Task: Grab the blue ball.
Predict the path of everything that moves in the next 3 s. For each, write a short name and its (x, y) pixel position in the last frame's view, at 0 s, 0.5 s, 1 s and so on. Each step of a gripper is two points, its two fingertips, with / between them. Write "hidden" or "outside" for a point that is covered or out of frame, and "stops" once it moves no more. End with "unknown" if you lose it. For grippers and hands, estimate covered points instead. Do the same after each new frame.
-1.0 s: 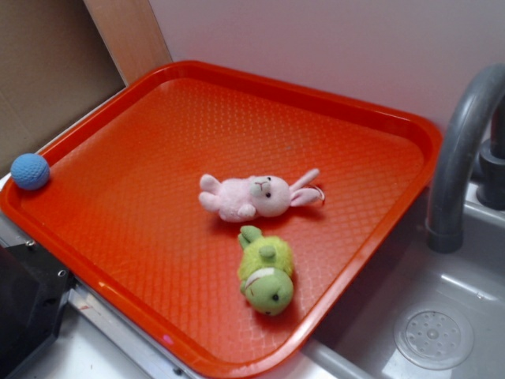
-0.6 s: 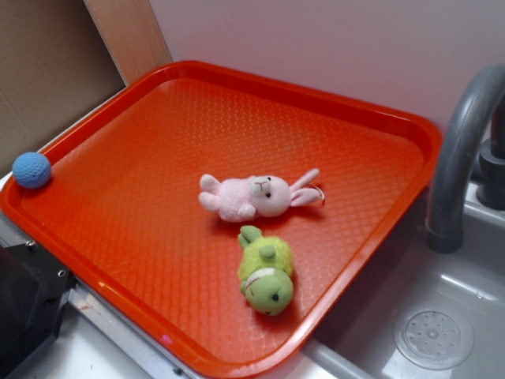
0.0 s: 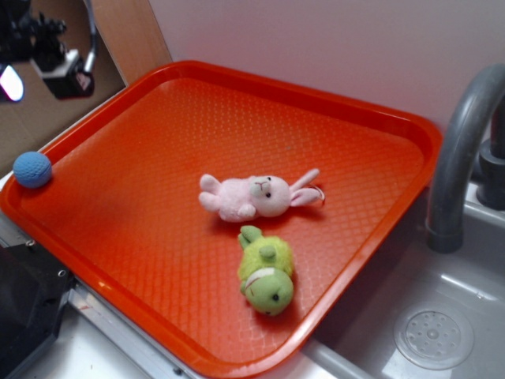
blue ball: (32, 170) (32, 170) (32, 170) (32, 170) (32, 171) (34, 171) (27, 152)
robot gripper: (17, 100)/(62, 96) (8, 161)/(56, 150) (8, 174)/(54, 161) (9, 175)/(53, 162) (16, 175)/(47, 167) (18, 175)/(47, 168) (9, 156)/(38, 149)

